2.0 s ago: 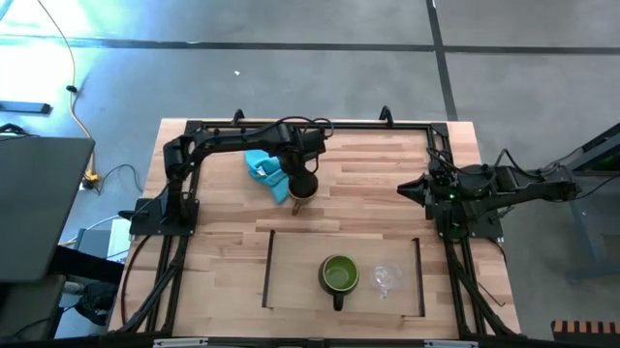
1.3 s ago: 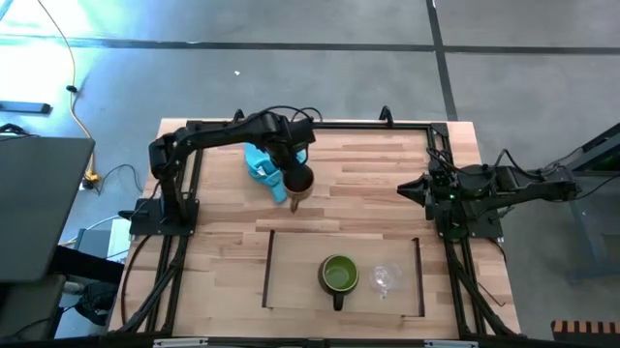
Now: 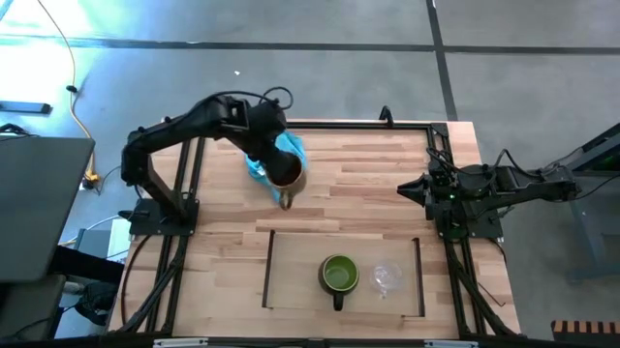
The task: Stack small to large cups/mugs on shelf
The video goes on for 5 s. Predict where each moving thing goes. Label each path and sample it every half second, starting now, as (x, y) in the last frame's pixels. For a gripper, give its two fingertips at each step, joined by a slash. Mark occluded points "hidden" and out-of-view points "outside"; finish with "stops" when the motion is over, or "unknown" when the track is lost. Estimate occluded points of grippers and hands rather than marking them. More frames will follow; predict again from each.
brown ceramic mug: (287, 179) (288, 190) (290, 201) (290, 214) (290, 226) (289, 239) (288, 249) (287, 258) (287, 267) stops
robot's left gripper: (276, 164)/(276, 165) (275, 167)/(276, 167) (278, 181)/(278, 181) (280, 199)/(280, 199) (279, 211)/(279, 211) (276, 221)/(277, 221) (278, 234)/(279, 234) (275, 240)/(276, 240) (276, 247)/(276, 248) stops

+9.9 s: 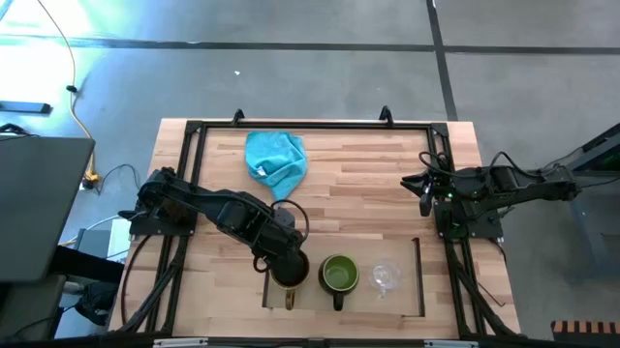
robot's left gripper: (275, 256)/(278, 259) (273, 253)/(281, 261) (272, 252)/(282, 262) (272, 251)/(282, 262) (267, 244)/(277, 254) (263, 218)/(272, 228) (260, 193)/(268, 205) (266, 164)/(273, 180) (237, 124)/(248, 139) (208, 116)/(216, 132) (199, 141)/(200, 160)
robot's right gripper: (399, 182)/(401, 179) (399, 182)/(401, 179) (399, 182)/(401, 179) (399, 182)/(401, 179) (399, 183)/(401, 180) (398, 185)/(399, 182) (397, 183)/(398, 180) (396, 180)/(397, 178) (396, 182)/(397, 179) (402, 199)/(400, 195) (427, 195)/(425, 190)

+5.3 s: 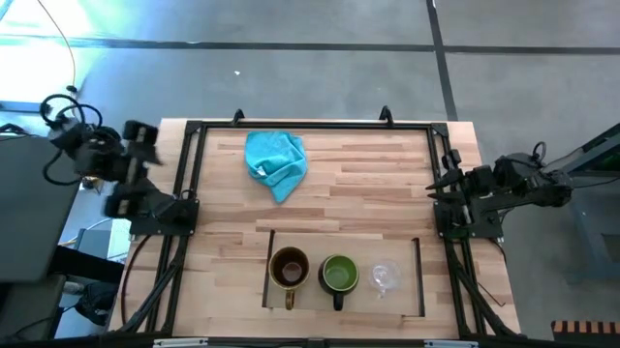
robot's left gripper: (171, 168)/(167, 189) (160, 221)/(147, 238) (183, 232)/(170, 248) (214, 197)/(205, 213) (224, 185)/(218, 200) (231, 183)/(226, 196) (233, 181)/(229, 194) (230, 179)/(226, 192) (230, 179)/(226, 192) (230, 179)/(226, 192) (234, 185)/(230, 197)
robot's right gripper: (427, 195)/(425, 190) (429, 186)/(428, 181) (432, 184)/(431, 178) (429, 186)/(428, 181) (426, 189)/(425, 184) (421, 172)/(421, 168) (422, 169)/(422, 165) (426, 167)/(426, 162) (421, 178)/(421, 173) (413, 188)/(412, 184) (400, 195)/(399, 191)

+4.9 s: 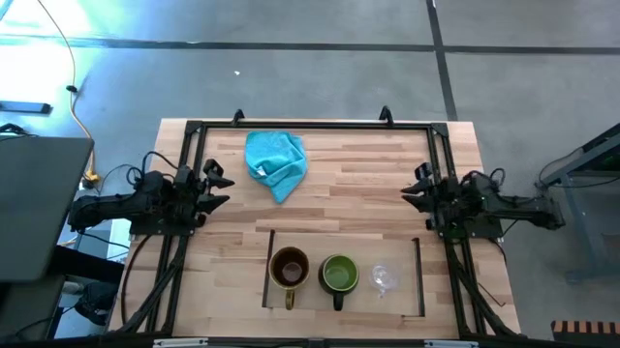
robot's left gripper: (235, 185)/(230, 197) (237, 187)/(233, 199) (238, 191)/(233, 204) (245, 197)/(241, 208) (247, 196)/(245, 206) (246, 195)/(244, 206) stops
robot's right gripper: (404, 195)/(403, 191) (397, 205)/(395, 201) (393, 209)/(391, 205) stops

